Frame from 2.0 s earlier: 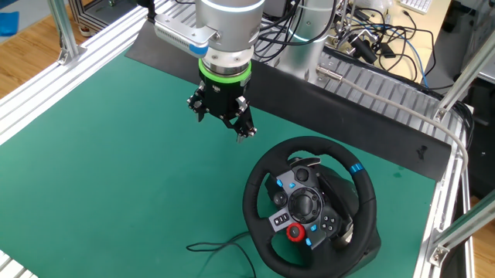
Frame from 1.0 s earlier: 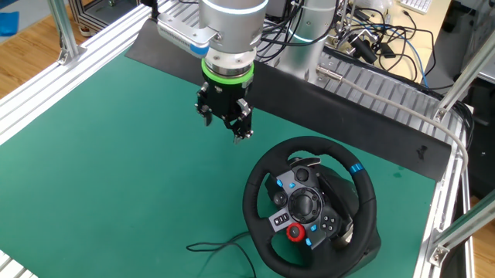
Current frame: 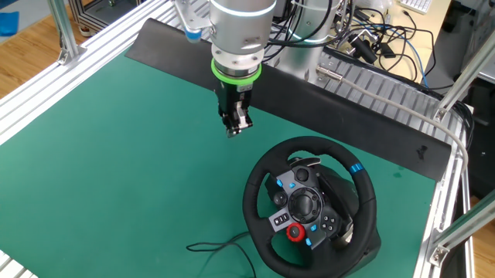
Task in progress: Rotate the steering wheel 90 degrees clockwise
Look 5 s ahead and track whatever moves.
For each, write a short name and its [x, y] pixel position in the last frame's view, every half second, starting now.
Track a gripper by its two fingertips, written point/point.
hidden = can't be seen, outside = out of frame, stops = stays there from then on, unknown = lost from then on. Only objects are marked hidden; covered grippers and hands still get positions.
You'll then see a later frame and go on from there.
black two-finger gripper: [228, 127]/[230, 137] [230, 126]/[233, 137] [234, 127]/[237, 138] [242, 129]/[245, 142] [256, 133]/[259, 146] [272, 134]/[275, 147] [281, 139]/[282, 153] [289, 144]/[290, 159] [291, 145]/[292, 161] stops

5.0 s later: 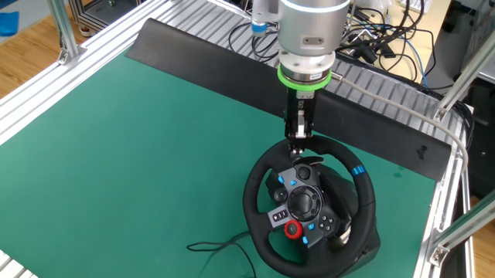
black gaming steering wheel: [311, 207] [310, 206] [312, 207] [316, 207] [321, 205] [323, 205] [323, 208] [326, 211] [328, 212] stops
black two-finger gripper: [295, 146]/[295, 160] [294, 145]/[295, 159] [293, 146]/[296, 160] [293, 144]/[297, 159] [292, 142]/[298, 157] [292, 142]/[298, 157] [293, 145]/[299, 160] [297, 150]/[303, 164] [299, 152]/[305, 167] stops

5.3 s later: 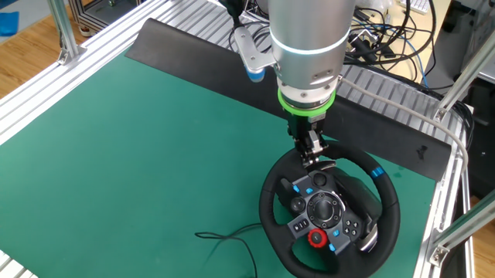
black two-finger gripper: [301, 153]/[307, 168] [301, 152]/[309, 168] [303, 149]/[316, 170] [304, 147]/[319, 170] [304, 146]/[320, 169] [305, 144]/[317, 164] [305, 141]/[314, 158] [306, 139]/[312, 154] [307, 141]/[312, 154] [309, 142]/[314, 156] [312, 144]/[315, 158]

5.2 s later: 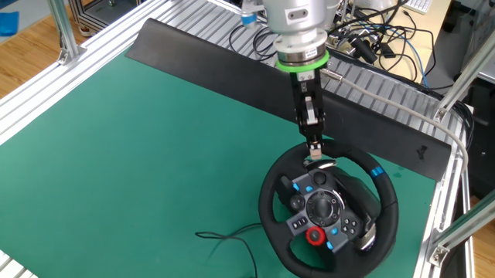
black gaming steering wheel: [329, 211] [329, 210] [332, 211] [335, 212] [337, 212] [339, 212] [340, 212] [340, 212] [343, 211] [348, 211] [350, 211]
black two-finger gripper: [312, 144]/[316, 158] [316, 145]/[318, 159] [321, 147]/[323, 161] [327, 148]/[329, 162] [331, 148]/[332, 162] [339, 149]/[338, 163] [343, 149]/[342, 163] [348, 150]/[346, 164] [354, 151]/[351, 165] [362, 153]/[358, 167] [367, 154]/[363, 169]

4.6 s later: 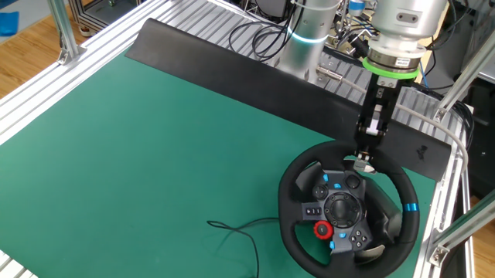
black gaming steering wheel: [349, 211] [351, 211] [354, 210] [356, 210] [359, 210] [361, 211] [362, 211] [364, 211] [365, 212] [368, 214] [372, 217]
black two-finger gripper: [364, 154]/[360, 168] [368, 155]/[364, 169] [376, 157]/[372, 171] [379, 158]/[376, 173] [383, 159]/[380, 174] [385, 160]/[382, 174] [387, 160]/[384, 175] [388, 160]/[385, 175] [389, 161]/[386, 176] [389, 162]/[388, 177] [390, 163]/[390, 178]

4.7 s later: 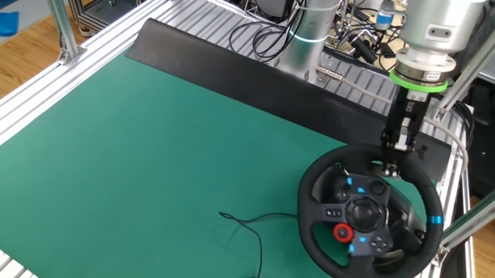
black gaming steering wheel: [370, 215] [374, 218] [378, 222] [383, 227] [387, 229] [386, 229] [386, 229] stops
black two-finger gripper: [389, 163]/[388, 178] [390, 163]/[391, 178] [399, 167]/[401, 183] [417, 176]/[417, 193] [424, 180]/[424, 198] [425, 177]/[426, 200] [425, 172]/[431, 200] [413, 164]/[425, 191] [399, 156]/[416, 183] [389, 151]/[406, 178] [381, 147]/[399, 173]

